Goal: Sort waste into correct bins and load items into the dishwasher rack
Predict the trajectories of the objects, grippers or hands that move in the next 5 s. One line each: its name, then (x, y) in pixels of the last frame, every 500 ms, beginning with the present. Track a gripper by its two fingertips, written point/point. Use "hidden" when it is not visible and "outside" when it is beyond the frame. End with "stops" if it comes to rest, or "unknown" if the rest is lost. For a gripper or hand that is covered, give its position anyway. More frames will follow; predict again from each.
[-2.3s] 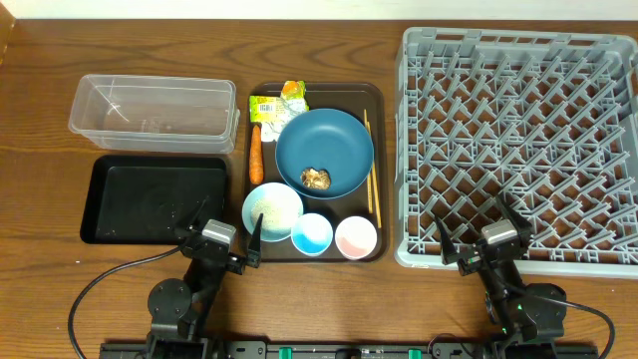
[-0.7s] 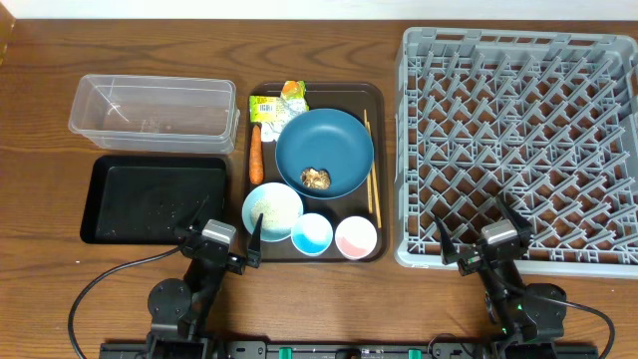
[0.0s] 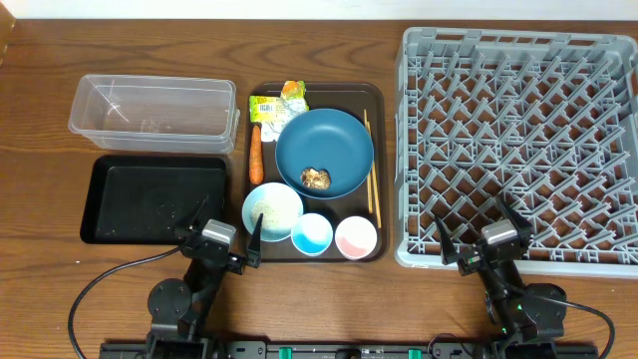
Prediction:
light blue cup: (312, 234) (312, 234) (312, 234) (312, 234) (312, 234) (312, 234) (312, 234) (313, 230) (313, 225) (342, 202) (368, 183)
light blue bowl of rice: (272, 211) (272, 211) (272, 211) (272, 211) (272, 211) (272, 211) hidden hidden (267, 226) stops
robot's left gripper: (211, 198)/(261, 215) (211, 198)/(261, 215) (228, 198)/(275, 223) (220, 188)/(271, 210) (234, 162)/(281, 171) (262, 216)/(308, 223) (275, 219)/(306, 221) (291, 226)/(299, 226) (298, 224)/(299, 224) (306, 184)/(307, 184) (358, 171)/(358, 172)
robot's right gripper: (439, 216)/(492, 197) (439, 216)/(492, 197) (435, 218)/(487, 197) (447, 201)/(502, 183) (438, 146)/(489, 137) (437, 147)/(488, 139) (437, 149)/(488, 142) (437, 153)/(488, 145) (437, 153)/(488, 145) (430, 154)/(470, 145) (398, 188)/(409, 157)

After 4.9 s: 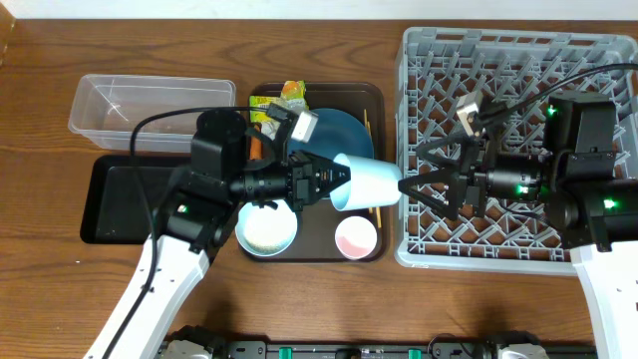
light blue cup: (365, 182) (372, 185) (413, 173) (490, 166) (517, 201) (541, 229) (547, 230) (554, 230) (555, 233) (548, 240) (545, 243)
robot's left gripper: (352, 171)/(352, 171) (365, 172)/(365, 173) (351, 146)/(363, 171) (349, 148)/(360, 172) (350, 150)/(359, 174) (350, 151)/(359, 175) (350, 151)/(359, 175) (350, 151)/(359, 175) (350, 151)/(359, 175) (351, 152)/(359, 177) (356, 167)/(368, 181)
robot's right gripper: (401, 182)/(415, 153) (380, 204)/(385, 177) (394, 190)/(406, 172) (531, 192)/(560, 204) (538, 216)/(566, 229) (536, 221)/(563, 234) (537, 220)/(563, 234) (552, 220)/(577, 236) (557, 221)/(582, 238) (546, 215)/(583, 239) (541, 168)/(578, 189)

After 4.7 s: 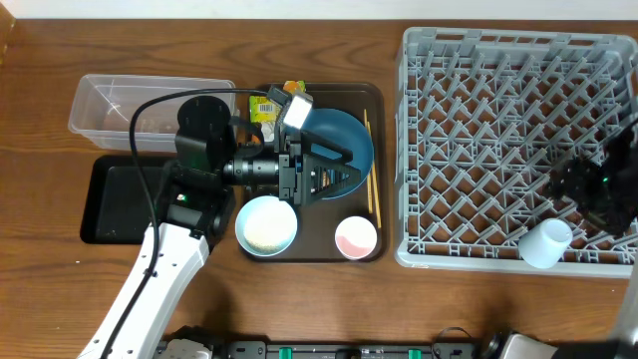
pink cup: (356, 237) (356, 237) (356, 237) (355, 231) (352, 204) (363, 187) (368, 177) (419, 155) (563, 178) (615, 218) (614, 238)
robot's left gripper: (352, 154)/(358, 174) (343, 198)/(368, 205) (326, 221)/(359, 234) (336, 229)/(342, 231) (332, 179)/(333, 179) (361, 158)/(361, 158) (364, 163)/(364, 164) (355, 141)/(369, 166) (361, 149)/(371, 177) stops
robot's right gripper: (547, 190)/(583, 213) (539, 166)/(577, 187) (539, 164)/(577, 186) (538, 164)/(577, 186) (513, 161)/(547, 175) (398, 176)/(410, 151) (373, 193)/(376, 167) (406, 177)/(418, 158) (579, 174)/(603, 192) (627, 213)/outside (617, 229)/(636, 254)

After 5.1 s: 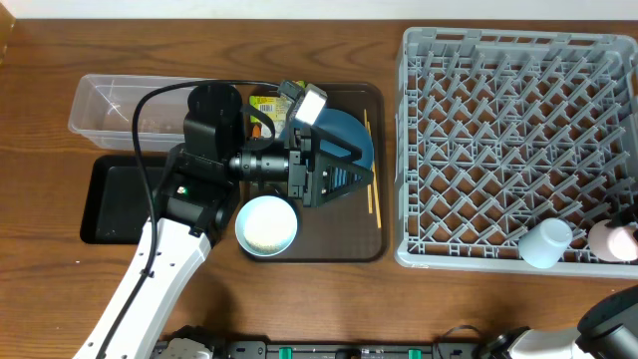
dark blue plate: (324, 154) (324, 154) (324, 154) (324, 154) (324, 154) (328, 153) (330, 156) (334, 157) (272, 167) (200, 172) (130, 175)
brown food scrap: hidden hidden hidden (316, 178) (316, 178) (318, 178) (317, 180) (319, 181) (272, 199) hidden hidden
robot's left gripper: (362, 151)/(371, 177) (362, 152)/(371, 176) (306, 171)/(349, 173) (267, 158)/(311, 159) (269, 159)/(299, 158) (283, 160)/(289, 160) (286, 163)/(291, 163) (292, 160)/(293, 160) (221, 165)/(222, 165) (119, 198)/(121, 197) (106, 176)/(107, 176)
robot's right gripper: (616, 226)/outside (599, 195)/(625, 236) (528, 137)/(570, 149) (494, 141)/(535, 144) (492, 145)/(534, 148) (493, 145)/(535, 148) stops

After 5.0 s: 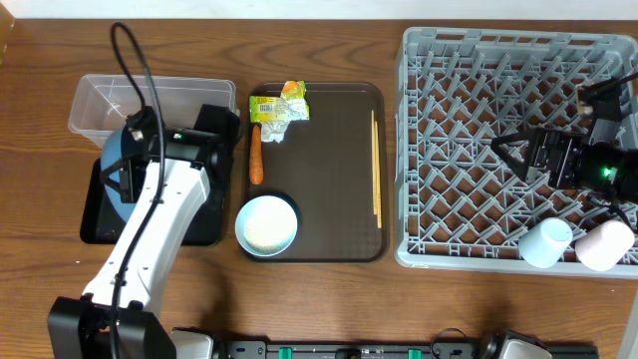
dark blue plate: (130, 175) (120, 168) (122, 166) (260, 116) (346, 131) (387, 141) (441, 127) (553, 93) (599, 83) (593, 89) (557, 92)
robot's left gripper: (106, 176)/(107, 176) (97, 164)/(97, 164) (102, 166)/(103, 166) (213, 119)/(214, 118) (308, 119)/(309, 119) (329, 126)/(330, 126) (298, 118)/(351, 128) (280, 118)/(336, 131) (279, 123)/(334, 136) stops
robot's right gripper: (495, 143)/(539, 146) (495, 144)/(539, 147) (495, 145)/(539, 149) (491, 145)/(534, 147) (433, 160)/(458, 140) (426, 132)/(433, 129) (507, 119)/(507, 119) outside outside (629, 66)/(629, 66) (558, 79)/(604, 52)

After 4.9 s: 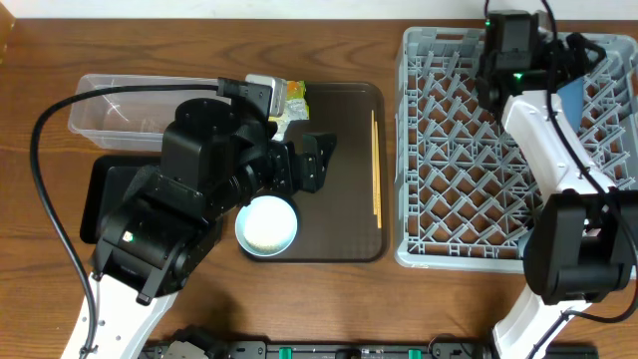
dark blue plate: (558, 92) (551, 92) (516, 107) (494, 116) stops
robot's left gripper: (279, 123)/(334, 136) (278, 127)/(333, 140) (278, 127)/(333, 140) (277, 133)/(331, 145) (207, 185)/(267, 180) (266, 211)/(290, 212) (296, 232)/(308, 234) (291, 227)/(303, 230) (299, 232)/(300, 233) (302, 227)/(304, 227) (300, 227)/(309, 229)
robot's right gripper: (563, 76)/(606, 51) (522, 94)/(573, 68) (529, 70)/(596, 51) (497, 94)/(567, 83) (456, 130)/(516, 123) (465, 121)/(524, 126) stops

